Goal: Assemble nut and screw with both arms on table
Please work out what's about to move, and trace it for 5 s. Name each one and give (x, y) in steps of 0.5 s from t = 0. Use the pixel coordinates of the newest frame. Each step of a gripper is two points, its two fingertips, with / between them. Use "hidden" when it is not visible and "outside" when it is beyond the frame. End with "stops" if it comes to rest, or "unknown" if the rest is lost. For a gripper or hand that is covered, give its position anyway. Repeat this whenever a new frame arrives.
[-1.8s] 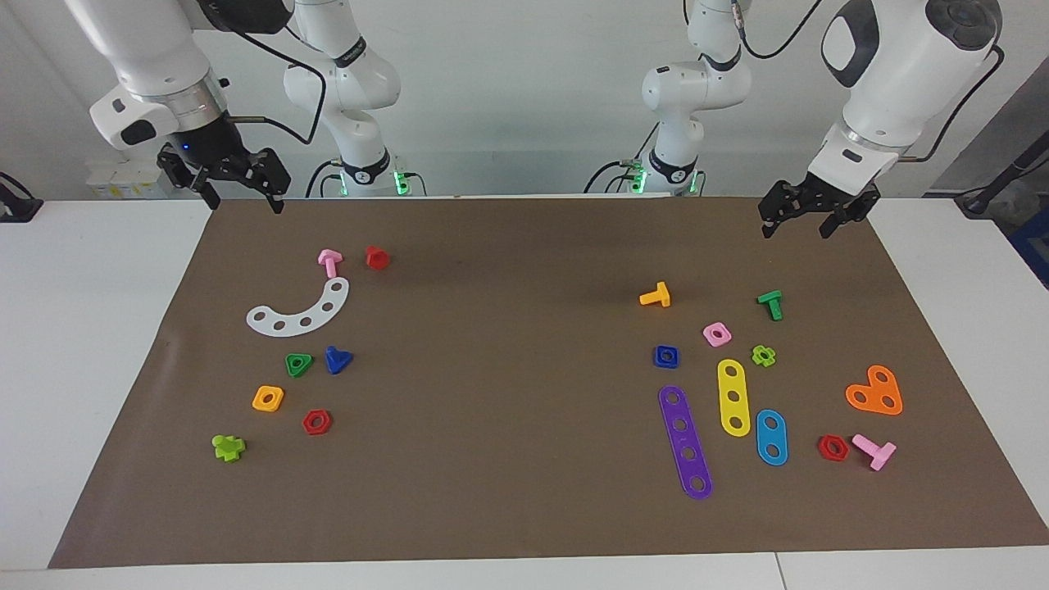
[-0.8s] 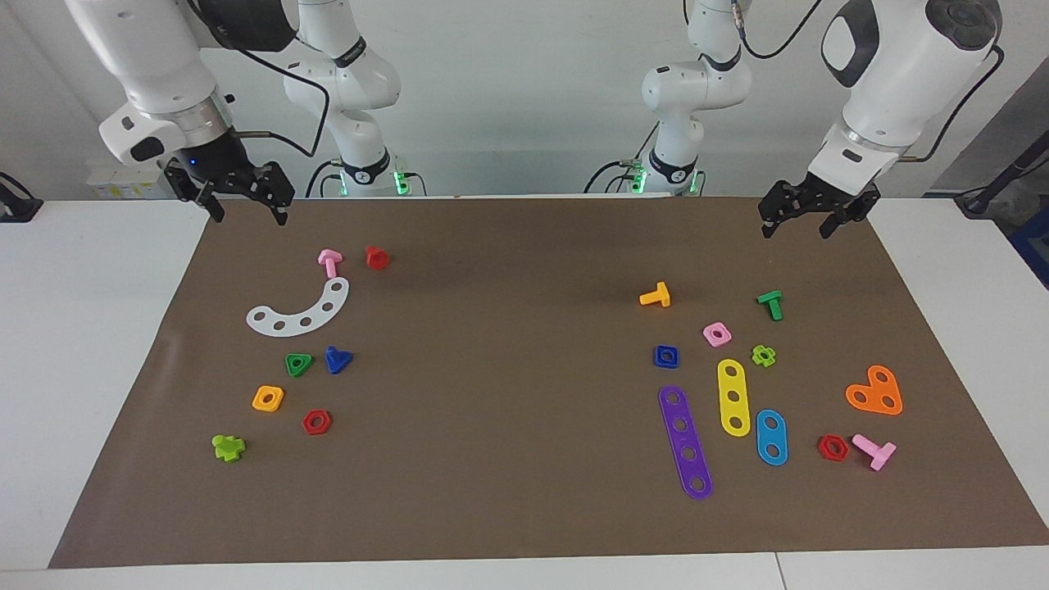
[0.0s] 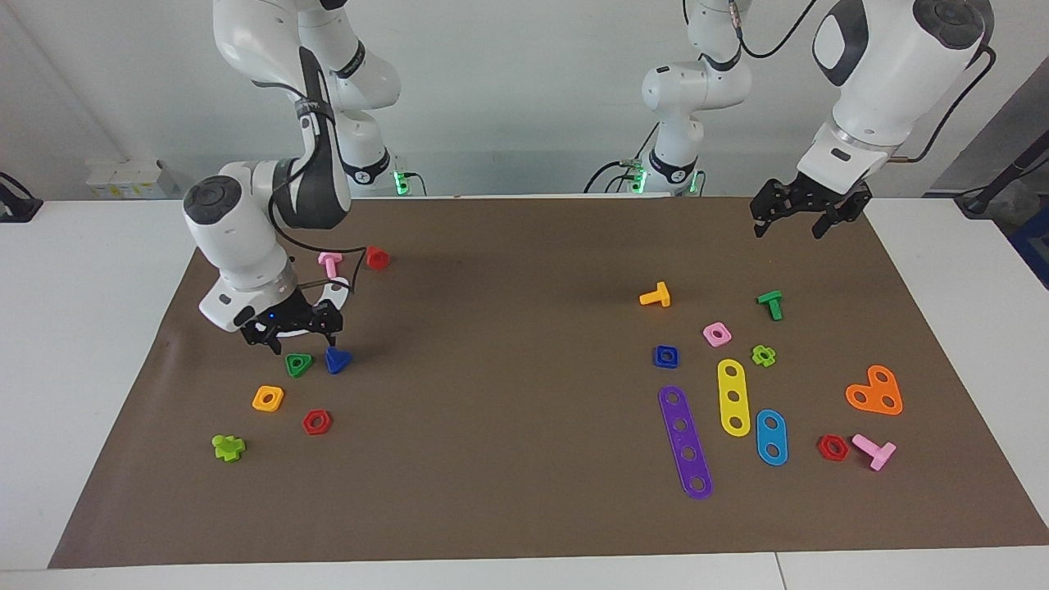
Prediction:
blue triangular-head screw: (338, 359) (338, 359) (338, 359) (338, 359) (338, 359) (338, 359) (346, 357) (425, 345) (477, 354) (516, 362) (516, 365)
robot's left gripper: (762, 232)/(817, 232) (758, 240)/(812, 241) (743, 267)/(792, 267) (692, 316)/(737, 318) (656, 337)/(697, 341) (650, 354)/(687, 358) (650, 356)/(683, 360) (651, 356)/(681, 360) (654, 355)/(678, 359) (659, 358)/(681, 361) (664, 358)/(686, 361)
robot's right gripper: (280, 351)/(331, 343) (307, 362)/(350, 352) (320, 361)/(346, 355) (323, 361)/(345, 356) (327, 359)/(343, 355) (330, 359)/(340, 356) (329, 357)/(339, 355) (416, 343)/(427, 343) (489, 347)/(499, 347) (511, 361)/(521, 362) (510, 363)/(520, 364)

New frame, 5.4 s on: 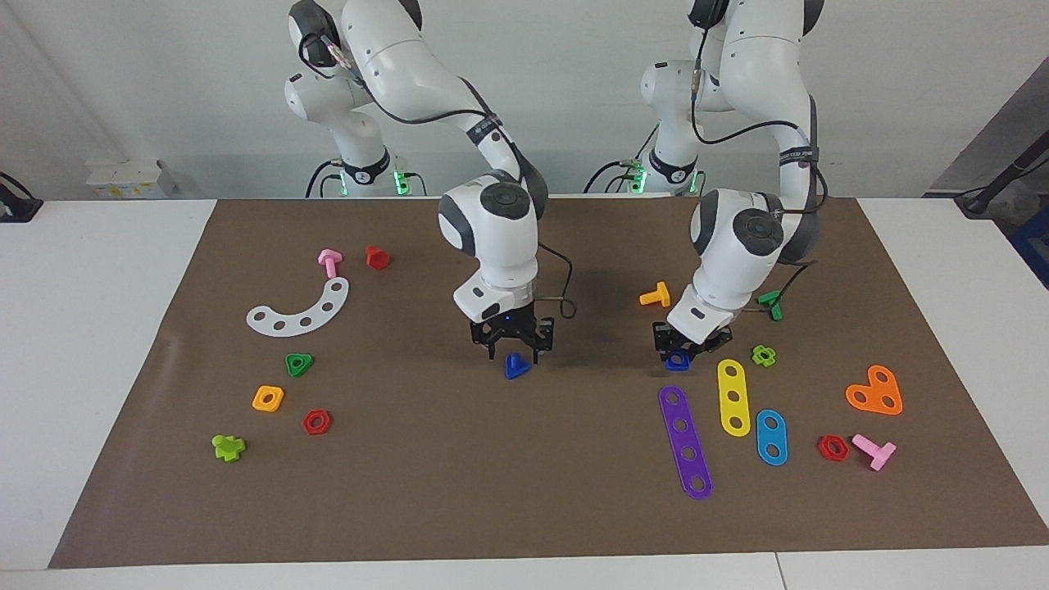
blue square nut: (677, 361) (637, 351) (578, 342) (537, 346) (518, 344) (512, 345) (514, 350) (515, 354) stops
robot's left gripper: (665, 359)/(687, 359) (621, 349)/(642, 347) (563, 340)/(586, 338) (521, 347)/(543, 344) (504, 343)/(527, 342) (499, 345)/(522, 344) (501, 350)/(524, 350) (500, 352)/(523, 351) stops
robot's right gripper: (493, 357)/(532, 361) (365, 329)/(418, 339) (260, 274)/(318, 283) (227, 216)/(286, 224) stops

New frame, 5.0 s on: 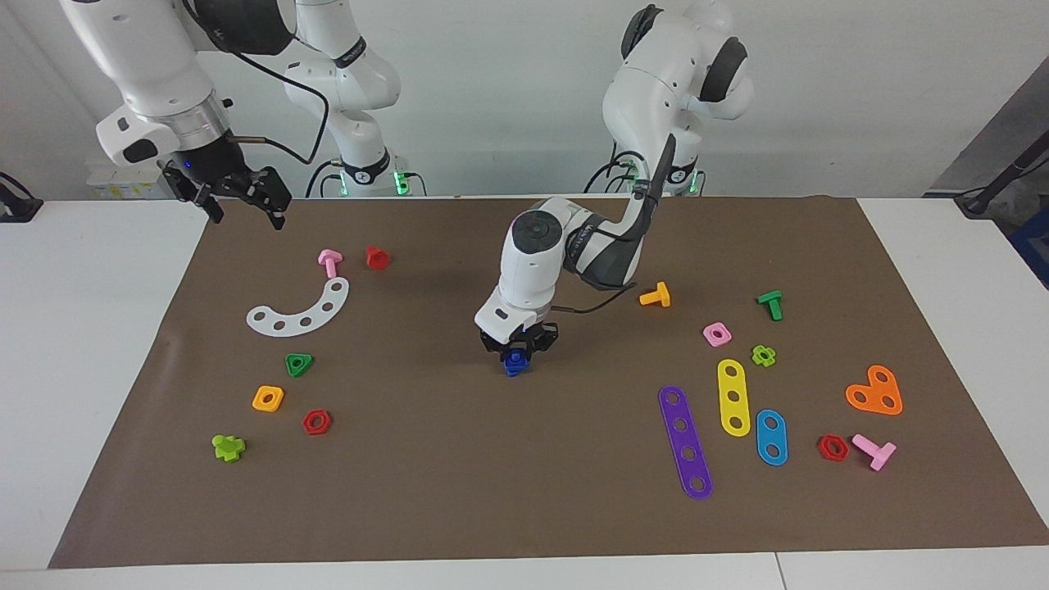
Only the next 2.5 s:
robot's left gripper: (501, 359)/(525, 359) (495, 359)/(538, 358) (571, 378)/(617, 368) (734, 331)/(785, 323) (763, 281)/(816, 275) (764, 248)/(819, 244)

